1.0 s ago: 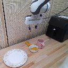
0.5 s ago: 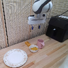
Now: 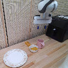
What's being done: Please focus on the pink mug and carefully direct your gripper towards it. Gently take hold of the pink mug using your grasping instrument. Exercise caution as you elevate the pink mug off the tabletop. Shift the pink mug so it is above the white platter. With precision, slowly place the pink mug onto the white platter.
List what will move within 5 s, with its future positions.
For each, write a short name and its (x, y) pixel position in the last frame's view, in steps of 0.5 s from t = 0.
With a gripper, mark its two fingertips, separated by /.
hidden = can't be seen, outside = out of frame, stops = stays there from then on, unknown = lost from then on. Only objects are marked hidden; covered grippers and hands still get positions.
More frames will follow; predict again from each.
pink mug: (41, 44) (41, 44) (41, 44) (41, 44) (40, 43) (40, 43) (41, 42) (41, 37) (38, 31) (32, 31) (25, 35)
gripper: (45, 28)/(39, 29) (48, 31)/(41, 32) (48, 36)/(42, 36) (48, 40)/(42, 40) (47, 43)/(41, 43) (46, 43)/(42, 43) (44, 43)/(44, 42) (45, 37)/(45, 37) (43, 30)/(42, 30) (36, 30)/(36, 30) (29, 34)/(29, 34)

